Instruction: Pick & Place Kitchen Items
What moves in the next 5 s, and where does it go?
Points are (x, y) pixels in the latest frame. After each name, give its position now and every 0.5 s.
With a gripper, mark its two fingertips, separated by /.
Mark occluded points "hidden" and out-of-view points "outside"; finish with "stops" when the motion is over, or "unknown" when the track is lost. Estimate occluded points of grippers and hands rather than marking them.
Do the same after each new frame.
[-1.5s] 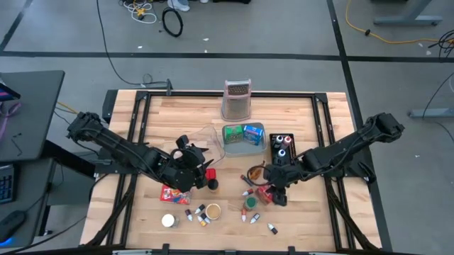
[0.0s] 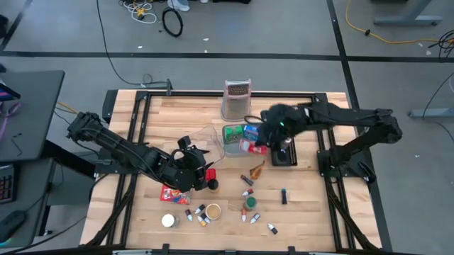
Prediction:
pink-red carton: (253, 147) (253, 143) (253, 140) (254, 137) (255, 137) (255, 136) (255, 136) hidden hidden hidden hidden
small blue and black tube: (284, 196) (288, 196) (292, 196) (294, 196) (297, 196) (300, 196) (303, 196) (306, 196) (310, 197) (313, 197) (315, 197)
robot's left gripper: (209, 152)/(213, 162) (209, 152)/(213, 162) (209, 152)/(213, 162) (209, 152)/(213, 162) (210, 157)/(213, 167) (181, 151)/(188, 158) (160, 161)/(169, 166) (161, 169)/(168, 173) (161, 184)/(168, 187) (161, 191)/(168, 194) (162, 190)/(168, 194)
robot's right gripper: (256, 145)/(256, 145) (254, 137)/(254, 137) (253, 136)/(253, 135) (255, 132)/(255, 127) (258, 125)/(257, 118) (253, 139)/(252, 130) (251, 155)/(249, 147) (250, 157)/(248, 148) (247, 156)/(245, 147) (241, 153)/(240, 145) (239, 153)/(238, 144)

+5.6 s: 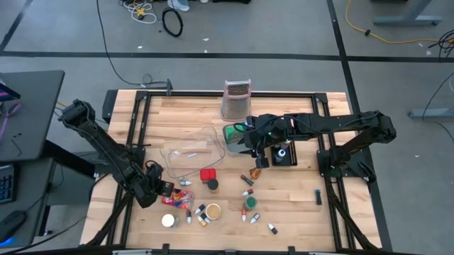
red multicoloured carton: (177, 198) (178, 195) (176, 186) (192, 161) (231, 145) (242, 139) (239, 140) stops
robot's left gripper: (167, 190)/(167, 190) (169, 186)/(169, 186) (165, 177)/(165, 177) (183, 150)/(183, 150) (224, 133)/(224, 133) (237, 128)/(237, 128) (233, 131)/(233, 131) (234, 129)/(234, 131) (237, 129)/(239, 135) (230, 143)/(232, 150) (209, 151)/(211, 159)
robot's right gripper: (240, 153)/(239, 145) (240, 153)/(239, 145) (240, 152)/(238, 144) (249, 149)/(248, 140) (262, 145)/(263, 137) stops

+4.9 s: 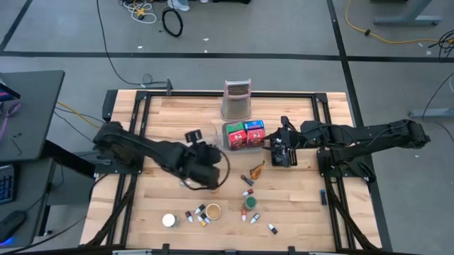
round tan-topped jar: (213, 211) (213, 211) (213, 211) (213, 211) (213, 211) (213, 211) (213, 211) (218, 204) (227, 184) (226, 164) hidden
robot's left gripper: (211, 148)/(213, 155) (212, 169)/(214, 176) (225, 194)/(225, 202) (225, 196)/(224, 206) (220, 202)/(219, 218) (218, 201)/(216, 219) (217, 200)/(215, 217) (220, 197)/(221, 212) (234, 174)/(237, 188) (223, 151)/(231, 164) (190, 139)/(201, 150)

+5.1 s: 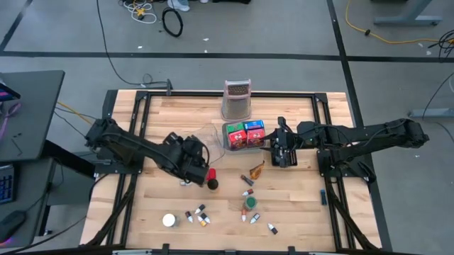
robot's left gripper: (187, 142)/(198, 153) (179, 149)/(189, 158) (175, 149)/(187, 160) (165, 143)/(177, 154) (175, 139)/(189, 151) (190, 159)/(194, 178) (205, 171)/(204, 190) (207, 172)/(204, 191) (193, 152)/(190, 173) stops
robot's right gripper: (260, 148)/(259, 139) (260, 148)/(259, 139) (259, 147)/(259, 139) (259, 147)/(259, 139) (259, 147)/(259, 139) (258, 148)/(258, 140) (245, 150)/(245, 141) (236, 174)/(233, 162) (216, 190)/(212, 176) (213, 191)/(209, 177) (212, 193)/(207, 179)

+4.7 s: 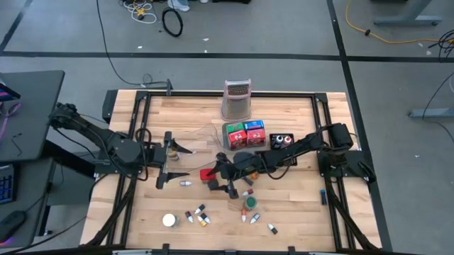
black-lidded spice jar: (213, 186) (213, 186) (213, 186) (209, 180) (206, 141) (209, 135) stops
robot's left gripper: (193, 153)/(190, 174) (193, 153)/(190, 174) (193, 153)/(190, 174) (193, 153)/(190, 174) (193, 153)/(190, 174) (193, 153)/(190, 174) (193, 153)/(190, 174) (199, 159)/(196, 179) (206, 163)/(206, 182) stops
robot's right gripper: (211, 190)/(207, 176) (212, 192)/(209, 178) (212, 192)/(209, 181) (207, 184)/(204, 173) (201, 142)/(204, 132) (204, 135)/(208, 126) (203, 135)/(207, 124) (210, 149)/(210, 135) (240, 189)/(236, 175) (252, 205)/(246, 192) (252, 213)/(246, 200)

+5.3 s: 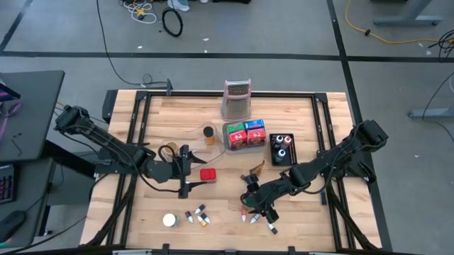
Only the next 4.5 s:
green-lidded spice jar: (250, 203) (250, 203) (249, 202) (245, 196) (231, 173) (216, 151) (216, 149) (213, 148) stops
robot's right gripper: (249, 213)/(243, 200) (249, 212)/(243, 199) (250, 208)/(245, 195) (247, 206)/(243, 195) (220, 171)/(220, 160) (214, 153)/(216, 143) (214, 148)/(216, 138) (213, 151)/(215, 140) (210, 156)/(212, 143) (216, 188)/(213, 174)

